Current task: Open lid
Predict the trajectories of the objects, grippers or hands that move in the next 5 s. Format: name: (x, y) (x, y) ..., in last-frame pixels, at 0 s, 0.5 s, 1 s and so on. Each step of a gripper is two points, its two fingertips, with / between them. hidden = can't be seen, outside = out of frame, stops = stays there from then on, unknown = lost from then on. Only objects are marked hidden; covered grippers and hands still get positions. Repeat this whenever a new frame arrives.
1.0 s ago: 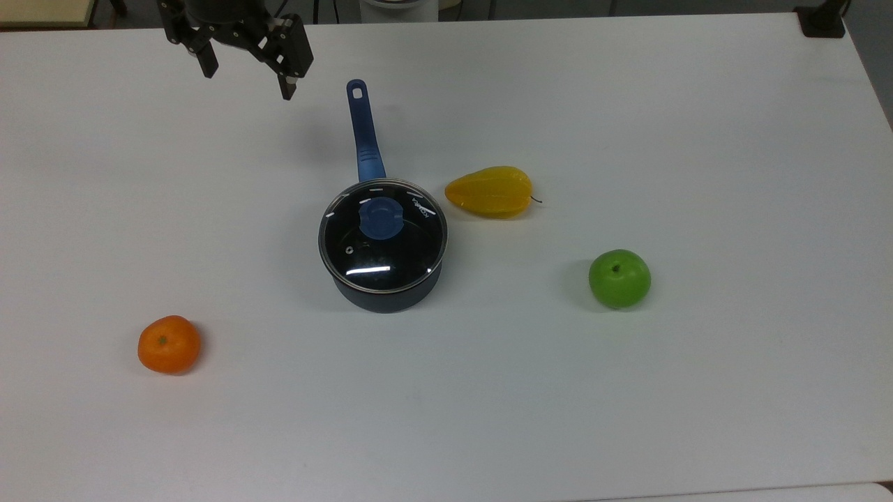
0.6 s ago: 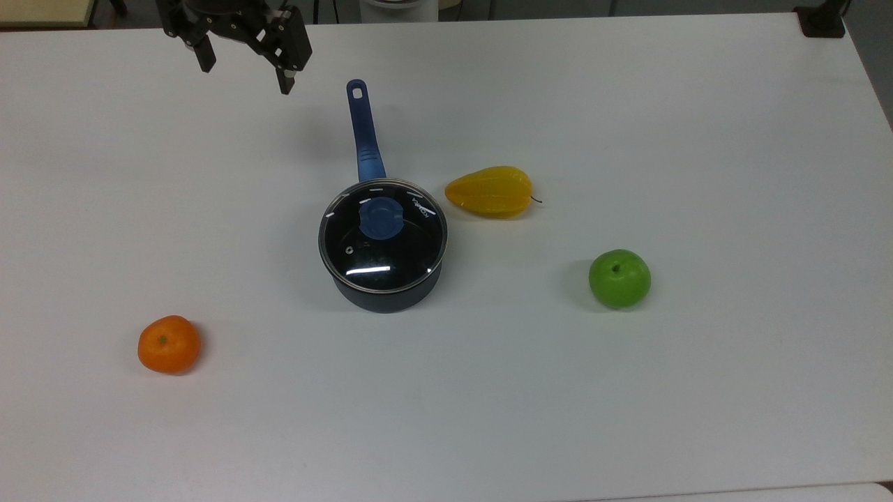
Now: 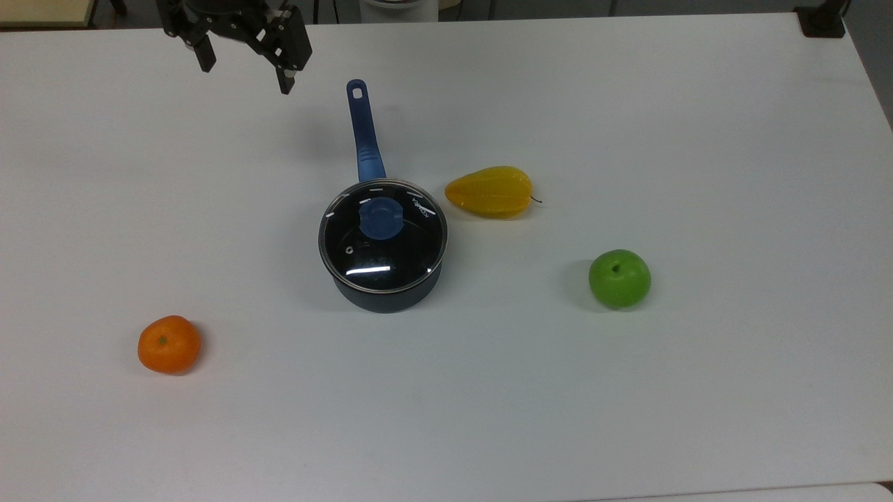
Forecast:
glass lid with blue knob: (382, 236) (382, 236) (382, 236) (382, 236) (382, 236) (382, 236) (382, 236) (378, 236) (364, 228) (273, 200) (176, 178)
gripper: (213, 68)/(285, 88) (212, 69)/(283, 88) (220, 78)/(293, 92) (289, 141)/(360, 138) (343, 204)/(409, 197) (349, 212)/(407, 206) (350, 223)/(404, 218) (356, 224)/(399, 220) (345, 211)/(390, 207) (247, 183)/(293, 185) (131, 147)/(173, 151)

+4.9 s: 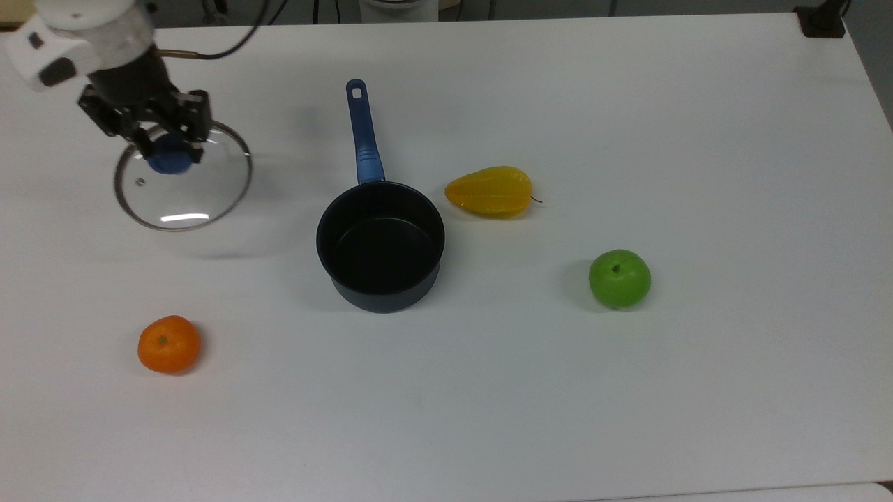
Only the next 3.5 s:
glass lid with blue knob: (183, 176) (161, 183) (176, 213) (184, 215) stops
gripper: (153, 156)/(196, 159) (131, 165)/(171, 169) (149, 198)/(187, 202) (159, 200)/(196, 203) (160, 200)/(205, 204) (141, 193)/(201, 198) (167, 126)/(233, 137) (292, 101)/(364, 108)

